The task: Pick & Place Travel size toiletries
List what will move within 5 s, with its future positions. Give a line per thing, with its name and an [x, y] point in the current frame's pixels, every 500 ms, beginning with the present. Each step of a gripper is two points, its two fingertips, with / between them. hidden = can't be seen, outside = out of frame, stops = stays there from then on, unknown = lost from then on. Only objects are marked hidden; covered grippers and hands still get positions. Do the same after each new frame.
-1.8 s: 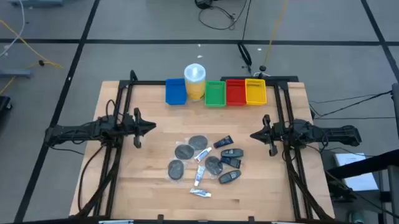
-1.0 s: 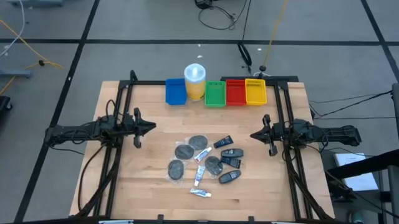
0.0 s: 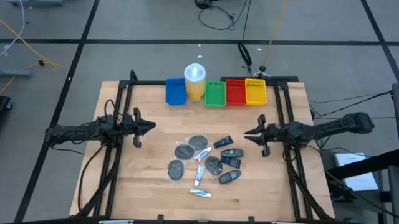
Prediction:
dark blue tube: [223, 142] [223, 142] [223, 142] hidden hidden hidden hidden hidden [252, 94] stops
dark gray bottle: [232, 153] [232, 153] [234, 154] [237, 154] [240, 155] stops
robot's left gripper: [157, 124]/[157, 125] [156, 123]/[156, 125] [157, 124]/[157, 125] [157, 124]/[157, 126] [157, 124]/[157, 125] [157, 124]/[157, 125] [157, 124]/[157, 125] [157, 124]/[157, 126] [156, 128]/[156, 129] [161, 132]/[161, 134] [187, 138]/[187, 139]
robot's right gripper: [244, 138]/[244, 135] [227, 144]/[228, 134] [219, 146]/[218, 136] [219, 140]/[220, 134] [223, 117]/[225, 114] [248, 88]/[251, 87] [249, 90]/[251, 89] [248, 90]/[252, 89] [236, 93]/[241, 89] [224, 138]/[225, 132] [222, 146]/[222, 140]

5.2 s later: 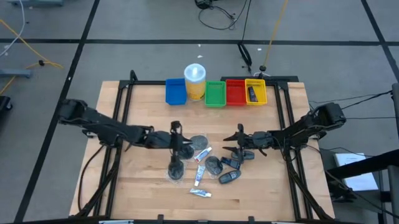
wrapped round gray pad: [184, 152] [184, 152] [184, 152] [184, 152] [184, 152] [184, 153] [184, 153] [184, 153] [182, 148] [179, 120] [176, 92]
robot's left gripper: [193, 141]/[193, 142] [187, 143]/[187, 148] [184, 137]/[185, 147] [183, 141]/[183, 147] [183, 148]/[183, 148] [184, 143]/[184, 143] [187, 140]/[187, 147] [188, 146]/[188, 150] [186, 141]/[186, 142] [166, 93]/[166, 93] [169, 83]/[169, 83]

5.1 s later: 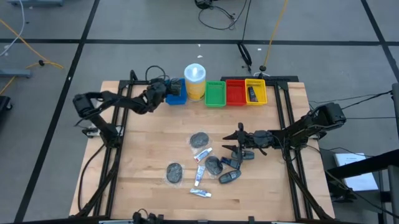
white and blue toothpaste tube: [203, 154] [203, 154] [203, 154] [203, 154] [203, 154] [207, 135] [211, 115] [212, 100] [213, 91] [215, 94] [216, 95]
robot's left gripper: [170, 83]/[171, 83] [171, 83]/[174, 83] [182, 93]/[186, 97] [191, 134]/[192, 139] [188, 135]/[191, 139] [189, 136]/[191, 140] [189, 137]/[192, 141] [190, 135]/[192, 139] [190, 136]/[193, 140] [190, 136]/[193, 140] [190, 139]/[192, 143]
robot's right gripper: [221, 145]/[222, 139] [221, 145]/[222, 139] [222, 146]/[222, 140] [220, 152]/[220, 145] [207, 157]/[205, 146] [205, 153]/[205, 149] [211, 124]/[212, 121] [220, 94]/[222, 94] [215, 93]/[217, 92] [214, 93]/[219, 91] [208, 108]/[212, 103]

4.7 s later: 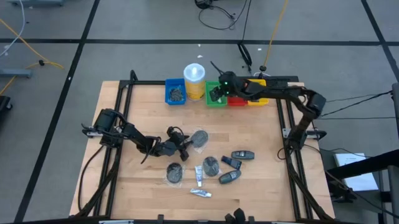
robot's left gripper: [190, 137]/[193, 141] [190, 139]/[192, 144] [197, 135]/[199, 139] [208, 135]/[209, 140] [192, 129]/[197, 137] [192, 126]/[197, 135] [171, 119]/[179, 127] [185, 127]/[190, 135] [199, 136]/[202, 145] [203, 141]/[204, 151] [202, 140]/[204, 150]
robot's right gripper: [213, 89]/[219, 86] [209, 129]/[211, 123] [221, 144]/[222, 138] [222, 145]/[223, 138] [225, 146]/[226, 140] [232, 147]/[233, 140] [240, 136]/[243, 130] [241, 131]/[244, 126] [240, 137]/[242, 131] [243, 152]/[244, 146] [244, 156]/[244, 146]

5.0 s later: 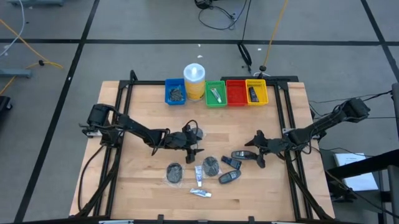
dark gray bottle: [243, 155] [241, 152] [235, 141] [232, 123] [233, 99] [233, 94] stops
robot's left gripper: [202, 140]/[204, 150] [198, 139]/[200, 149] [193, 140]/[195, 150] [190, 134]/[194, 144] [190, 138]/[194, 148] [190, 138]/[194, 148] [190, 139]/[194, 148] [176, 132]/[182, 140] [187, 144]/[187, 155] [196, 140]/[194, 149] [193, 138]/[193, 140]
robot's right gripper: [244, 156]/[244, 146] [243, 158]/[243, 148] [239, 155]/[239, 147] [233, 108]/[240, 103] [234, 92]/[241, 89] [229, 93]/[237, 90] [227, 88]/[236, 84] [222, 137]/[226, 128] [222, 155]/[225, 147] stops

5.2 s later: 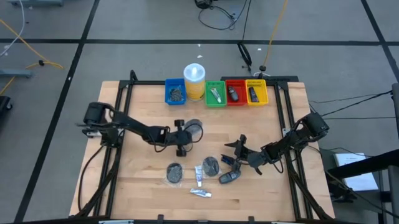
wrapped round gray pad: [193, 128] [185, 114] [178, 100] [175, 94] stops
robot's left gripper: [191, 136]/[191, 136] [179, 113]/[179, 113] [169, 90]/[169, 90] [171, 83]/[171, 83] [172, 91]/[172, 91] [173, 88]/[173, 88] [173, 74]/[175, 79] [164, 88]/[165, 90] [171, 89]/[171, 89] [174, 82]/[174, 82] [183, 101]/[183, 101]

